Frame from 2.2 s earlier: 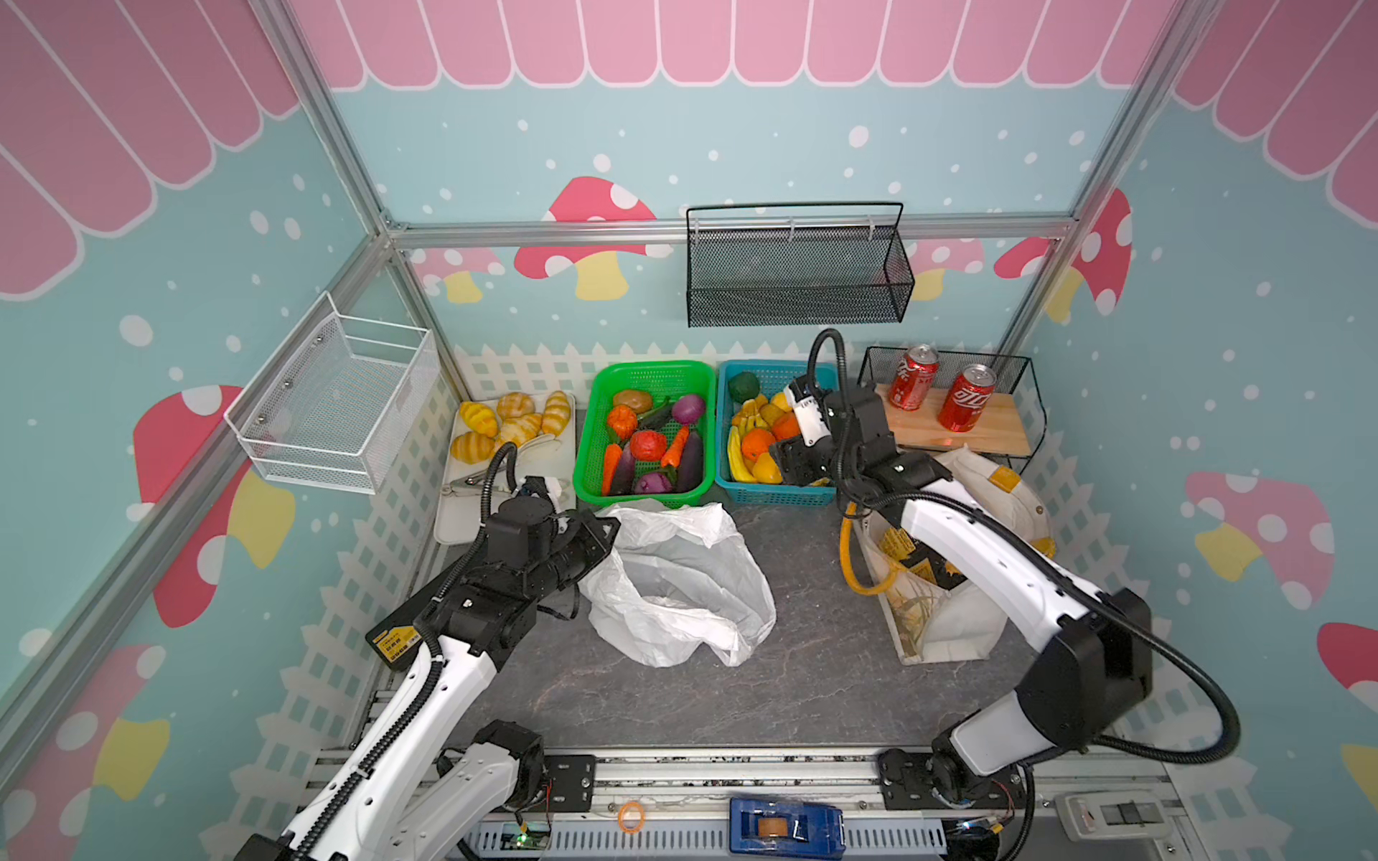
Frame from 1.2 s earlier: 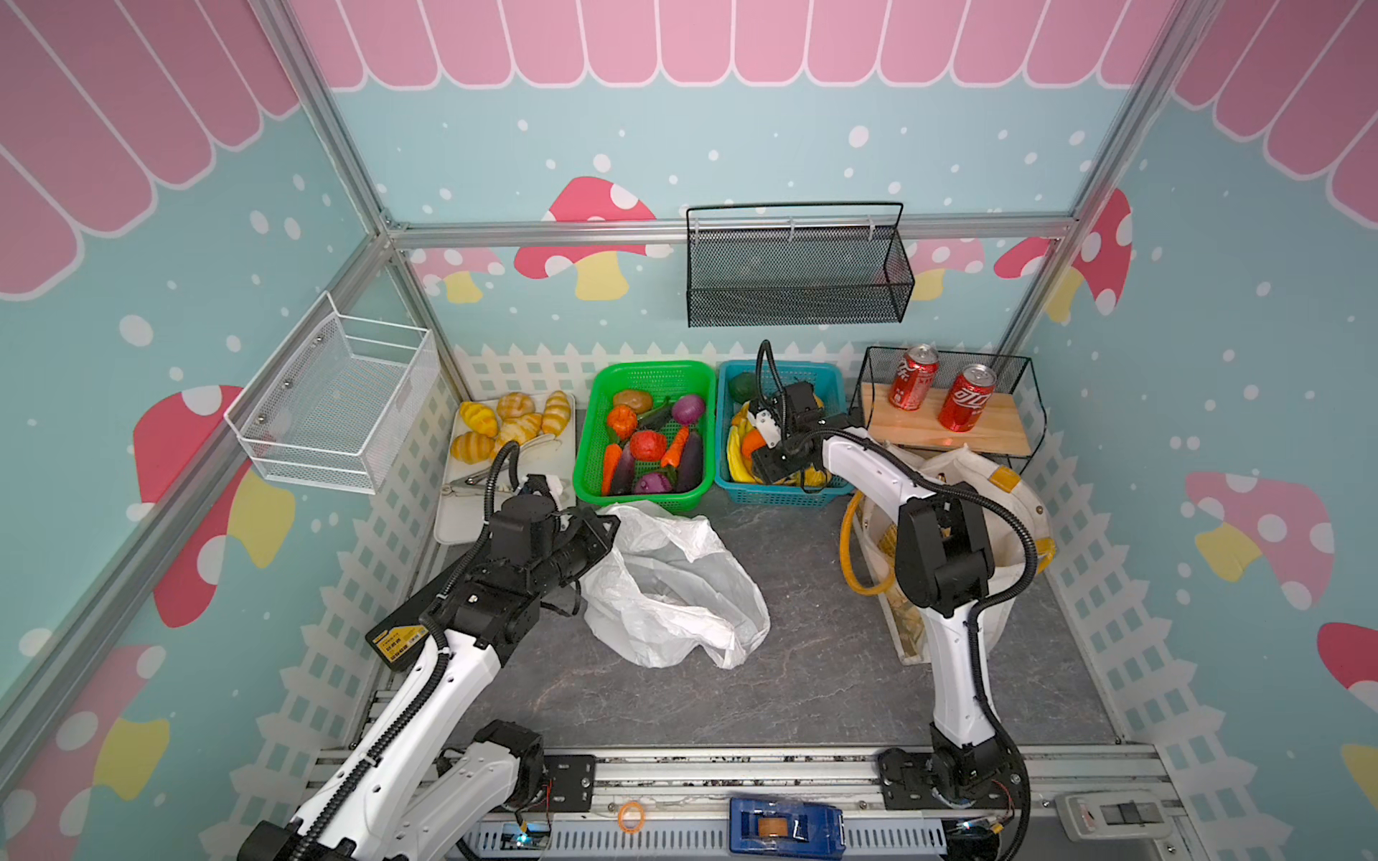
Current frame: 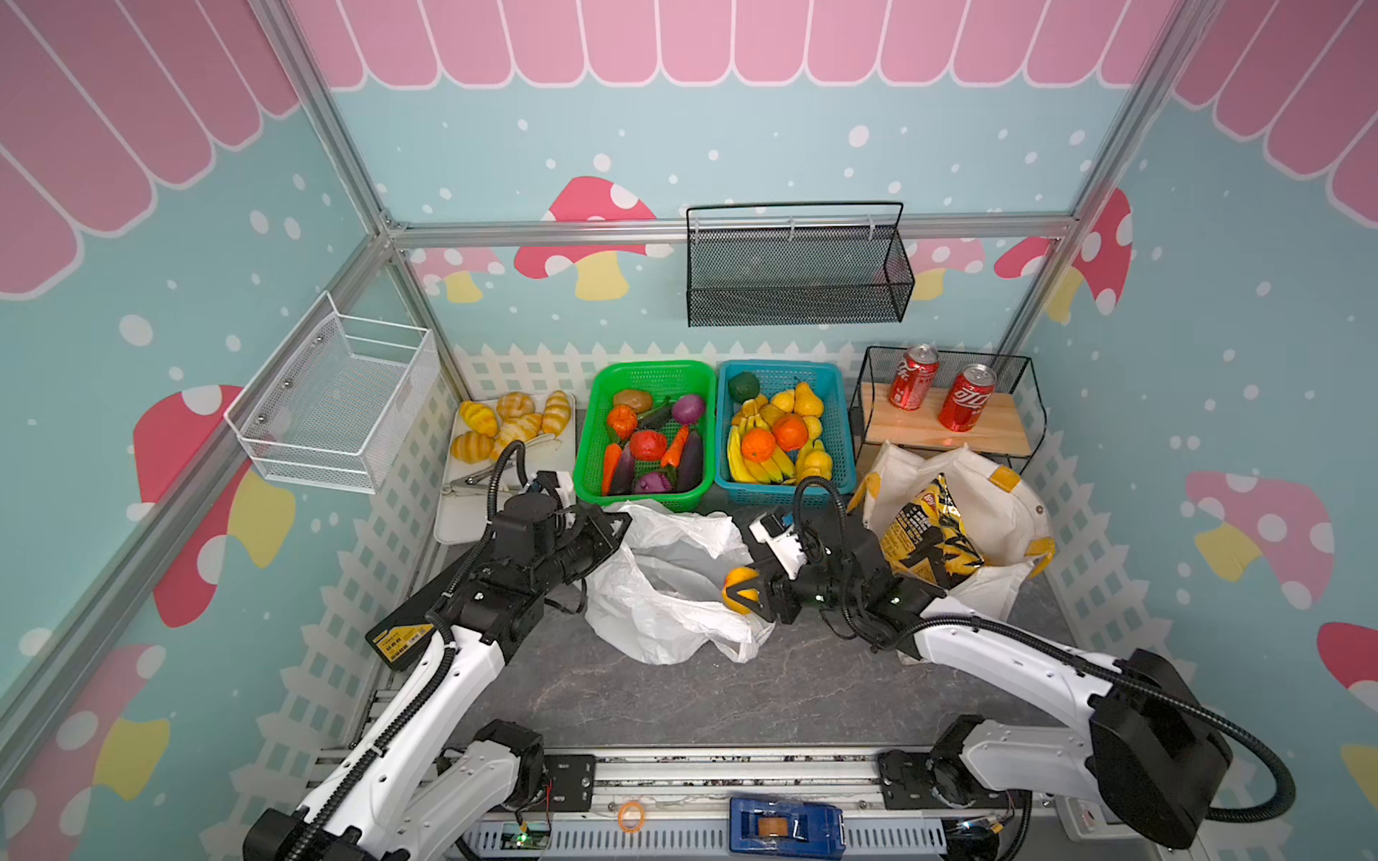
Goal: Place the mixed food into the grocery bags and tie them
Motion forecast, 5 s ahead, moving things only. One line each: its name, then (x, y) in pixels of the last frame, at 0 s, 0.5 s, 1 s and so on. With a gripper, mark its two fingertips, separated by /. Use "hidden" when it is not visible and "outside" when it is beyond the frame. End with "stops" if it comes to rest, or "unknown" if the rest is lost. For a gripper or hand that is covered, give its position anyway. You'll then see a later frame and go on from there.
yellow-orange fruit: (741, 588) (694, 545) hidden hidden (665, 585) stops
robot's left gripper: (629, 519)/(629, 518) (675, 522)/(676, 521) (661, 505)/(661, 505) (632, 501)/(632, 501) (613, 508)/(613, 508) (610, 510)/(610, 510) stops
robot's right gripper: (728, 591)/(744, 573) (683, 537)/(703, 529) (686, 556)/(712, 543) (727, 558)/(750, 531) (782, 461)/(815, 446) (780, 462)/(814, 449) (798, 475)/(825, 464) (801, 475)/(813, 470) (792, 463)/(817, 453) (748, 438)/(780, 426) (740, 446)/(769, 435)

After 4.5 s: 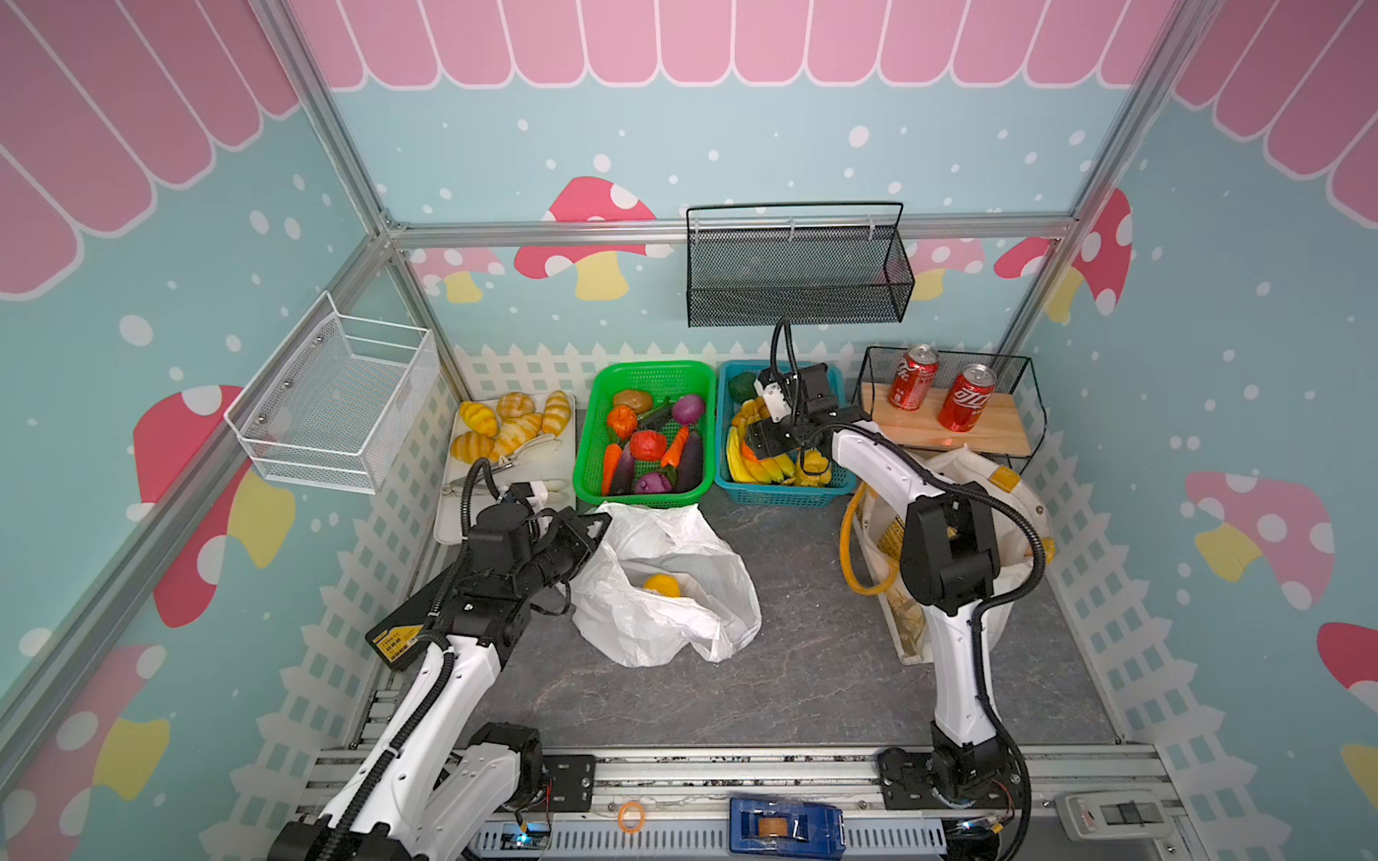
orange: (758, 443) (758, 443) (761, 426) (768, 504) (738, 603) (672, 577) hidden hidden hidden hidden hidden
robot's right gripper: (747, 439)/(778, 427) (740, 446)/(769, 435) (744, 433)/(769, 424) (774, 483)/(798, 467) (727, 615)/(740, 589) (658, 585)/(676, 562) (638, 588)/(662, 558) (680, 595)/(699, 556) (759, 516)/(786, 492) (757, 432)/(797, 415) (770, 440)/(804, 422)

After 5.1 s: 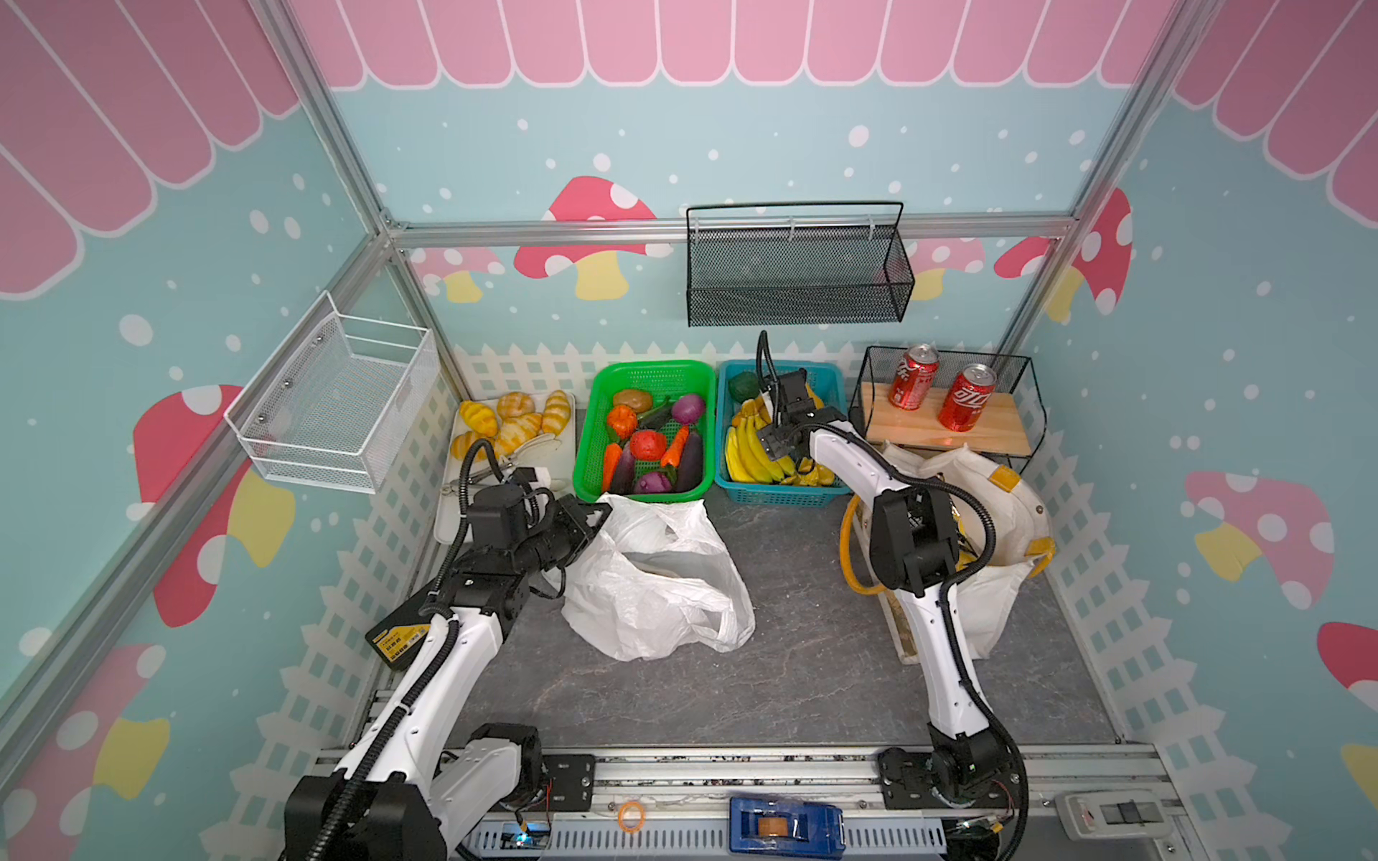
white plastic bag: (657, 577) (657, 577) (657, 577) (660, 578) (679, 581) (695, 583) (682, 588) (668, 587) (661, 585) stops
orange: hidden hidden hidden (772, 537) (754, 534) (740, 539) (710, 568) hidden hidden hidden hidden
robot's left gripper: (609, 509)/(609, 509) (609, 509)/(609, 509) (609, 505)/(609, 505) (610, 506)/(610, 505) (627, 514)/(627, 514) (686, 513)/(686, 513) (674, 522)/(674, 522) (650, 510)/(650, 510) (625, 515)/(625, 515) (599, 512)/(599, 512) (600, 515)/(600, 514)
robot's right gripper: (771, 440)/(805, 422) (775, 436)/(801, 422) (757, 427)/(786, 411) (758, 583)/(778, 560) (706, 599)/(722, 575) (727, 541)/(751, 524) (685, 579)/(706, 557) (662, 579)/(688, 547) (704, 601)/(726, 562) (768, 494)/(805, 471) (773, 451)/(809, 432)

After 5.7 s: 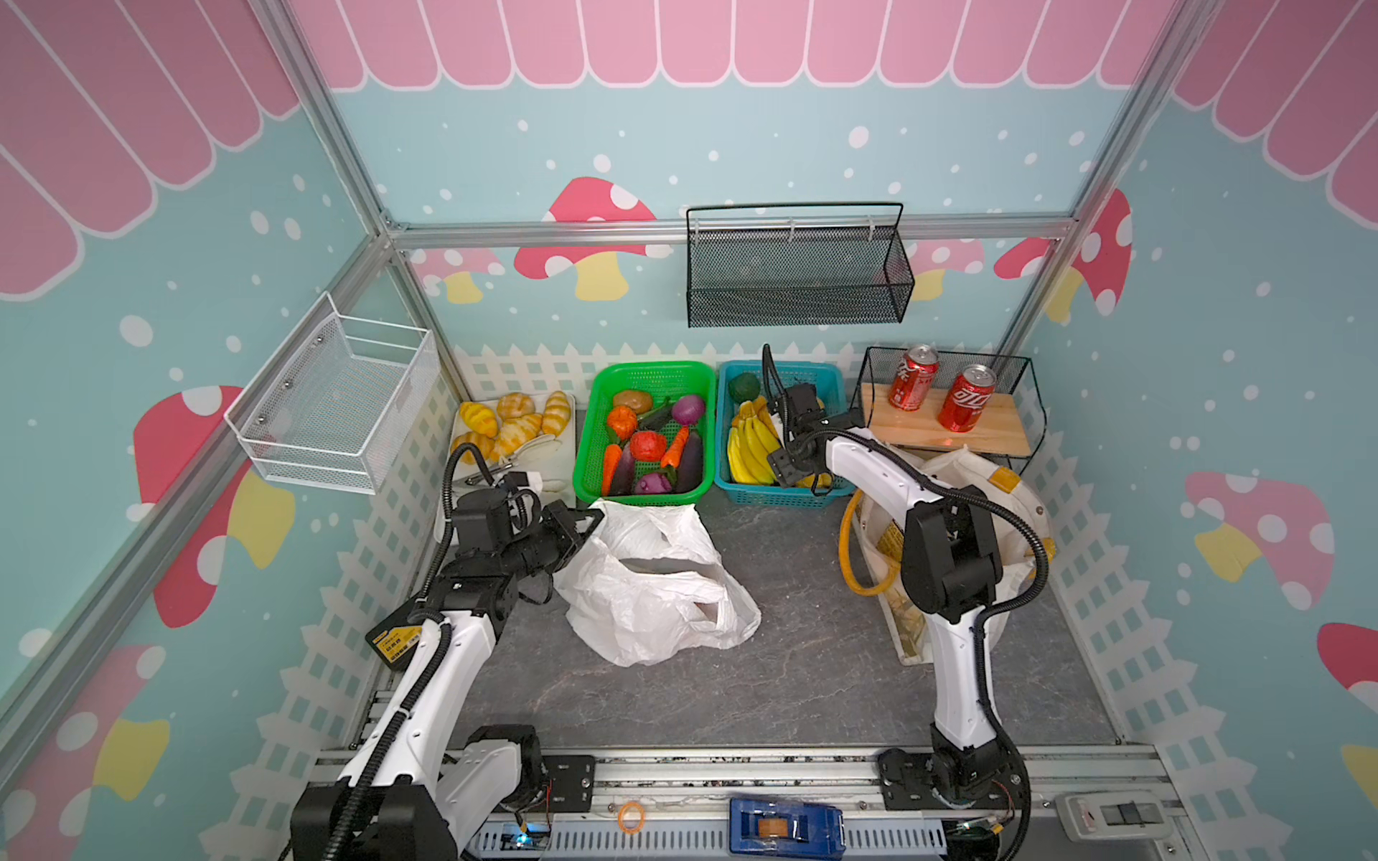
yellow lemon: (814, 469) hidden hidden (816, 474) (816, 474) hidden hidden hidden (812, 469) (798, 471) (764, 535)
robot's right gripper: (783, 471)/(815, 454) (799, 477)/(828, 464) (803, 481)/(820, 473) (803, 455)/(804, 454) (801, 472)/(823, 461) (813, 484)/(833, 473) (811, 478)/(833, 468) (802, 466)/(834, 454) (803, 465)/(827, 456) (789, 436)/(812, 426) (746, 569)/(760, 548)

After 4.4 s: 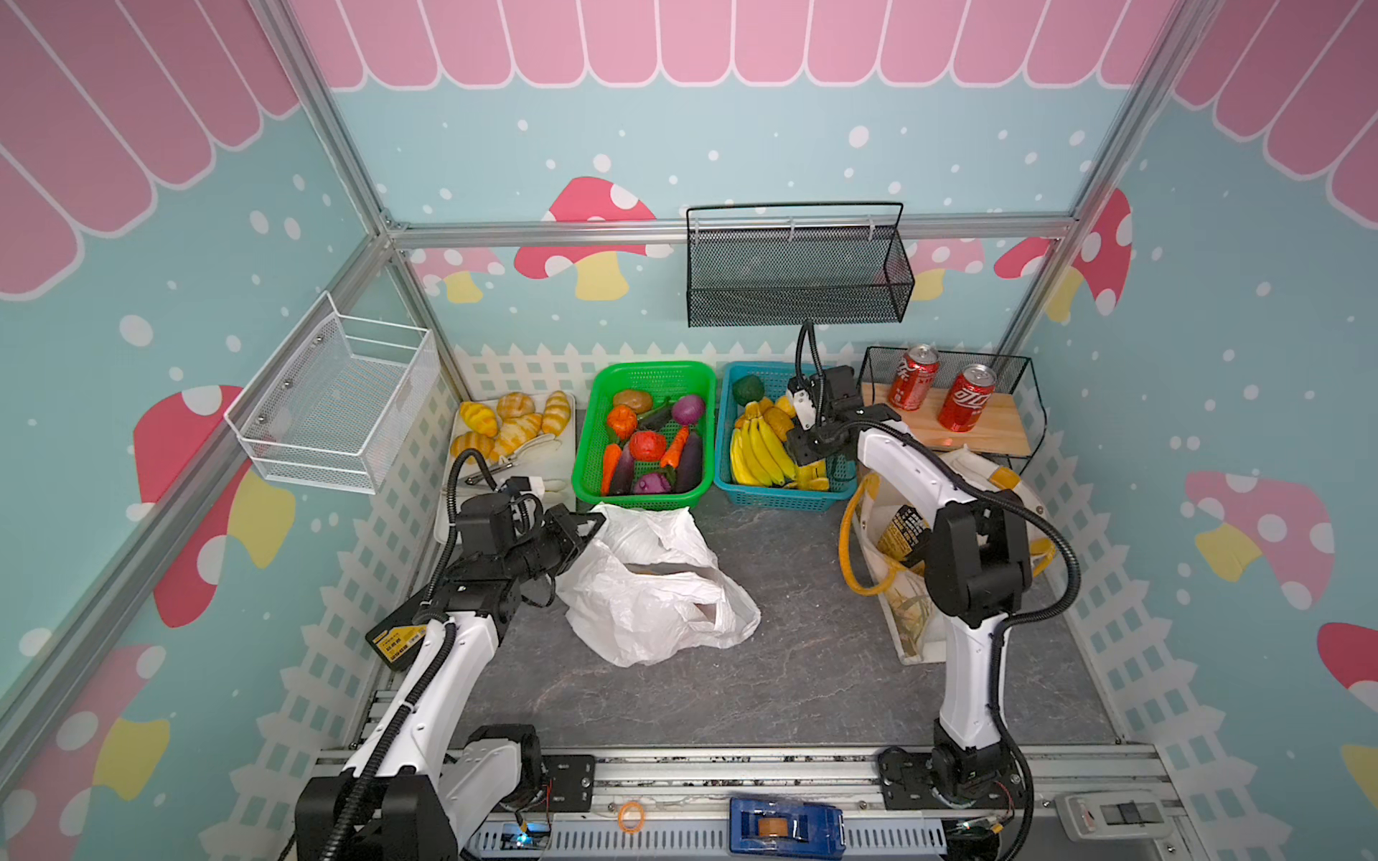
yellow lemon: (807, 456) (773, 512) (738, 596) (687, 566) (662, 555) stops
robot's left gripper: (603, 519)/(603, 518) (603, 519)/(603, 519) (610, 522)/(610, 521) (632, 512)/(632, 512) (633, 512)/(633, 512) (614, 505)/(615, 505) stops
robot's right gripper: (791, 448)/(814, 439) (759, 516)/(777, 500) (721, 610)/(730, 584) (673, 575)/(687, 552) (630, 584)/(653, 554) (680, 573)/(699, 533) (742, 524)/(765, 494) (778, 464)/(813, 451) (794, 462)/(826, 452) (797, 471)/(825, 457) (811, 482)/(833, 466)

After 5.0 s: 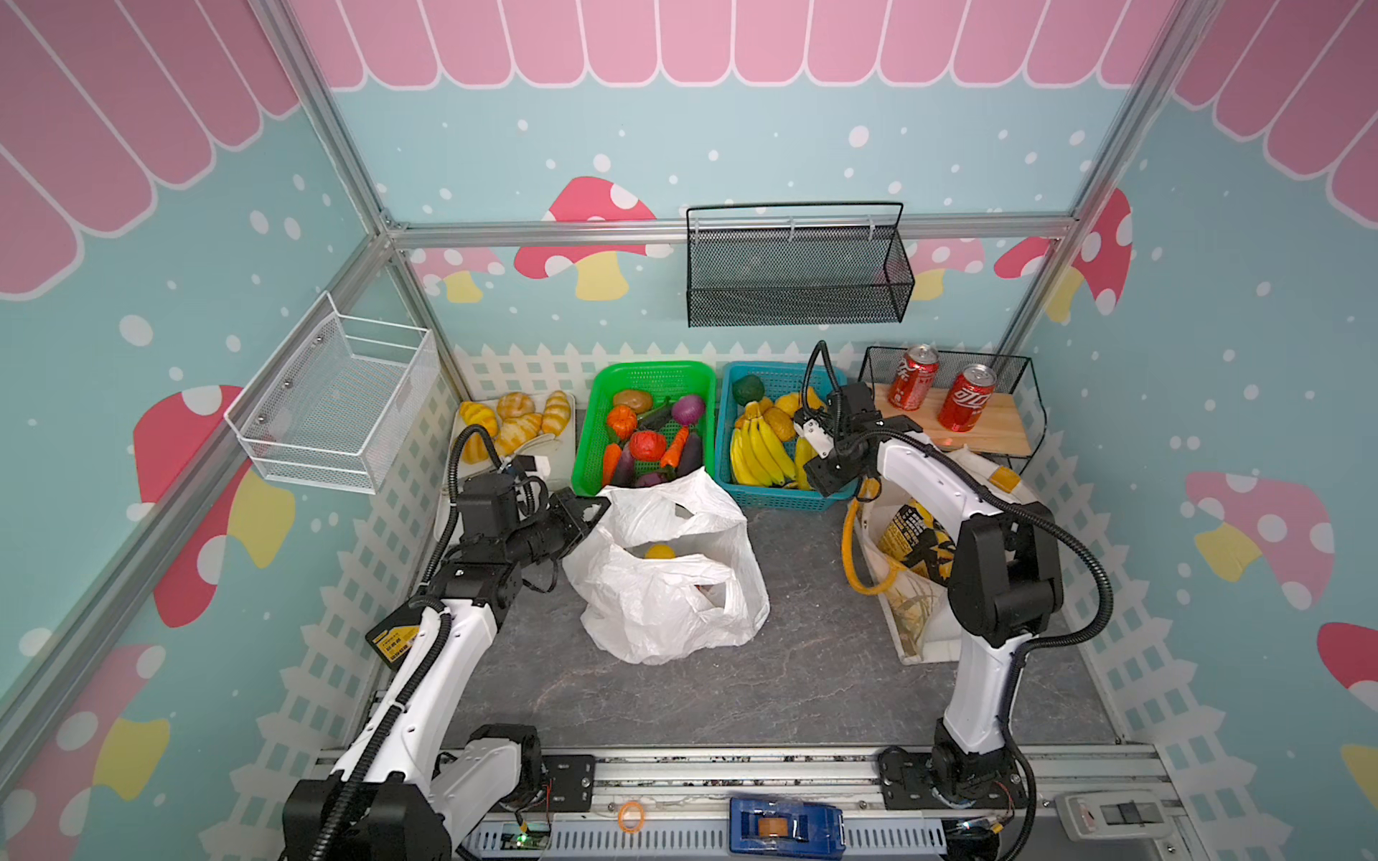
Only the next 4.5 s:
small banana bunch: (810, 456) (810, 456) (810, 455) (810, 451) (808, 442) (802, 424) (805, 451) (798, 537) (768, 592) (737, 587)
robot's right gripper: (811, 482)/(833, 466) (820, 479)/(836, 467) (822, 483)/(838, 472) (822, 480)/(831, 472) (819, 470)/(822, 467) (812, 433)/(815, 430) (820, 484)/(823, 481) (829, 573)/(830, 571) (813, 616)/(813, 613) (779, 606)/(778, 604)

